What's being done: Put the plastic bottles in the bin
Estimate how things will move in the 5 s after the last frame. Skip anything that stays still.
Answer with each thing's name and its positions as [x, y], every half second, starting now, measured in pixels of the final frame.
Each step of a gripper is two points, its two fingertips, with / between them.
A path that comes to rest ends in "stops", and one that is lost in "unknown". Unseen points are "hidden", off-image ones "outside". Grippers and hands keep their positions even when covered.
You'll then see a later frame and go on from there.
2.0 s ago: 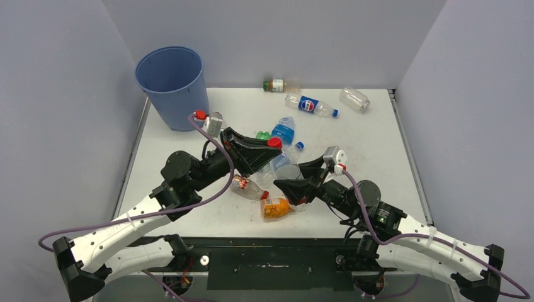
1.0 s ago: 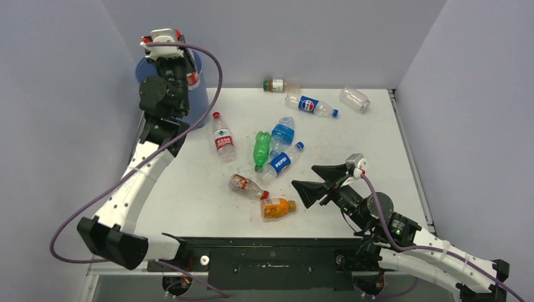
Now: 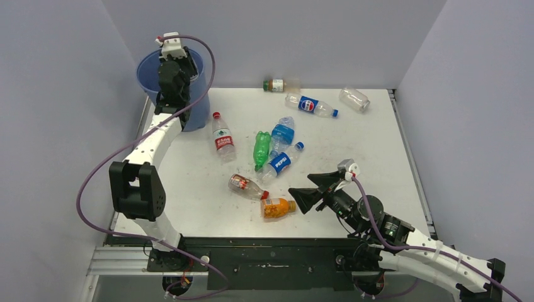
orange juice bottle: [277, 208] [277, 208] [277, 208] [277, 208] [277, 208] [277, 209] [278, 210] [283, 209] [277, 178] [260, 152] [261, 155]
robot's left gripper: [180, 53]/[188, 52] [168, 50]/[196, 45] [190, 84]/[217, 83] [247, 168]/[265, 183] [269, 195]/[274, 222] [272, 190]/[276, 214] [274, 202]/[277, 217] [277, 205]/[279, 214] [270, 176]/[276, 183] [258, 156]/[262, 162] [258, 157]/[260, 163]
robot's right gripper: [289, 188]/[307, 175] [292, 184]/[311, 171] [293, 168]/[316, 166] [296, 191]/[315, 194] [302, 189]/[321, 192] [310, 190]/[329, 193] [314, 195]/[334, 197] [322, 180]/[341, 182] [311, 176]/[327, 172] [277, 180]/[290, 166] [260, 184]/[274, 165]

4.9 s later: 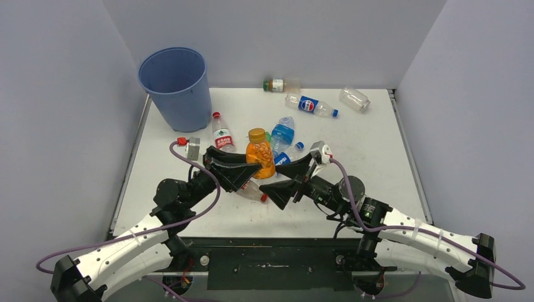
orange juice bottle: [260, 155] [263, 155] [269, 158] [273, 160] [274, 161] [267, 154] [216, 99] [189, 71] [175, 60] [183, 81] [186, 86]
robot's left gripper: [257, 156]/[260, 162] [260, 159]/[262, 165] [249, 148]/[256, 165] [257, 132]/[272, 142] [266, 142]/[277, 149] [270, 142]/[276, 146] [201, 80]/[211, 81] [169, 55]/[179, 50] [160, 49]/[171, 45] [162, 60]/[181, 54] [170, 72]/[198, 65]
robot's right gripper: [260, 185]/[274, 166] [260, 173]/[269, 162] [267, 175]/[275, 165] [272, 174]/[282, 164] [271, 175]/[281, 165] [266, 180]/[285, 162] [285, 175]/[305, 162] [293, 182]/[315, 177] [295, 183]/[317, 178] [297, 182]/[319, 177] [297, 176]/[320, 172]

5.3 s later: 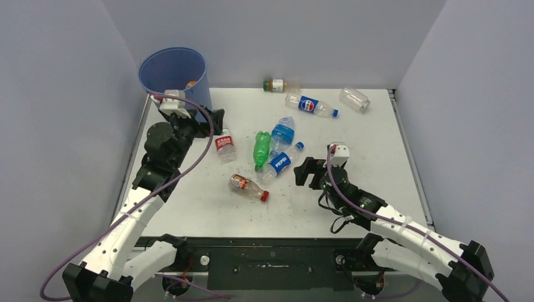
Pepsi bottle with blue cap: [280, 163] [280, 163] [281, 163] [284, 164] [289, 164] [298, 159] [284, 180] [278, 188] [279, 186] [279, 185] [254, 150]
robot's left gripper: [196, 109]/[222, 109] [199, 145]/[222, 140] [198, 147]/[222, 145] [198, 147]/[223, 145] [200, 148]/[225, 148] [209, 147]/[232, 151] [249, 144]/[259, 154] [262, 139]/[270, 149] [264, 143]/[271, 151] [275, 152]/[278, 156] [250, 129]/[256, 132]
robot's right gripper: [296, 168]/[318, 169] [286, 166]/[303, 173] [279, 161]/[294, 172] [274, 153]/[291, 164] [289, 167]/[298, 171] [294, 164]/[303, 162] [280, 190]/[287, 181] [274, 196]/[280, 186] [276, 194]/[283, 184] [276, 194]/[283, 183] [276, 192]/[291, 175]

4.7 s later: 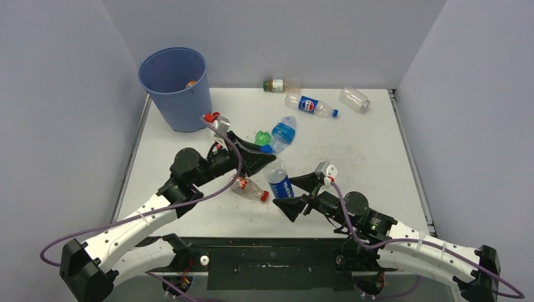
Pepsi bottle with blue cap: [279, 184] [232, 121] [193, 77] [167, 62] [167, 71] [169, 80] [170, 86] stops
robot's left gripper: [272, 150]/[275, 154] [218, 99]/[226, 101] [145, 53]/[153, 48] [136, 46]/[144, 41] [143, 58]/[151, 53] [146, 61]/[167, 50] [178, 84]/[202, 85] [206, 149]/[224, 150] [211, 150]/[229, 152] [216, 150]/[233, 153] [217, 149]/[234, 153]
robot's right gripper: [274, 199]/[288, 179] [283, 190]/[297, 172] [295, 182]/[314, 173] [300, 186]/[320, 181] [303, 188]/[322, 182] [304, 187]/[324, 182] [294, 182]/[317, 177] [264, 201]/[284, 188] [253, 200]/[271, 184] [255, 200]/[264, 191] [263, 202]/[270, 194]

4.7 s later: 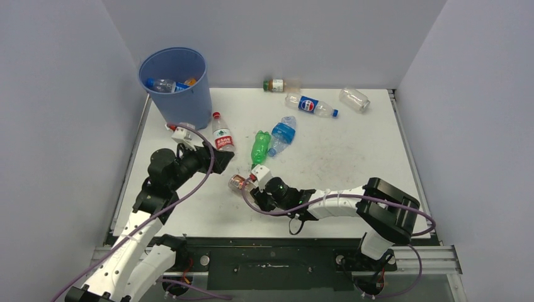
small clear bottle with red cap and red label: [246, 189] [254, 186] [261, 193] [261, 193] [263, 191] [265, 188] [268, 180] [274, 181] [278, 181] [284, 187] [285, 190]
robot's left gripper: [216, 149]/[233, 152] [226, 151]/[242, 159] [243, 161]/[252, 189] [256, 177]/[257, 207] [258, 190]/[258, 203] [267, 186]/[272, 199] [273, 181]/[277, 193] [277, 183]/[281, 195] [279, 181]/[284, 193] [241, 160]/[250, 187] [276, 151]/[295, 171]
robot's right gripper: [256, 200]/[263, 193] [267, 198]/[275, 190] [278, 207]/[285, 199] [273, 205]/[279, 196] [269, 203]/[280, 187] [291, 189]/[304, 165] [272, 181]/[287, 162] [263, 179]/[276, 163] [267, 177]/[273, 168] [276, 184]/[285, 171] [274, 190]/[283, 177]

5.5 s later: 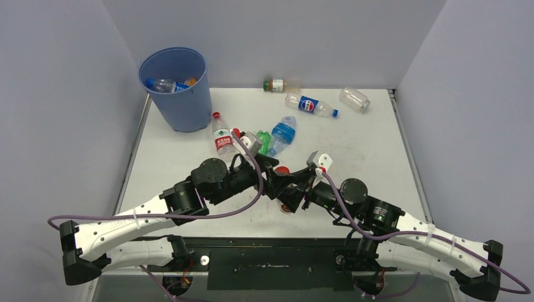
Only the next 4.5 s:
small clear bottle with red cap and red label: [285, 190] [270, 169] [212, 102] [178, 57] [183, 66] [189, 85] stops
robot's left gripper: [280, 162]/[295, 176] [282, 163]/[290, 171] [173, 69]/[185, 67] [158, 43]/[169, 39] [157, 35]/[178, 29] [163, 43]/[192, 35] [201, 119]/[225, 120] [201, 150]/[223, 151] [206, 153]/[226, 153] [207, 154]/[228, 154]
robot's right gripper: [273, 190]/[282, 177] [270, 194]/[285, 172] [285, 184]/[302, 165] [285, 191]/[304, 180] [292, 187]/[312, 177] [290, 181]/[312, 174] [288, 163]/[310, 163] [331, 129]/[348, 142] [367, 109]/[374, 127] [363, 99]/[366, 116]

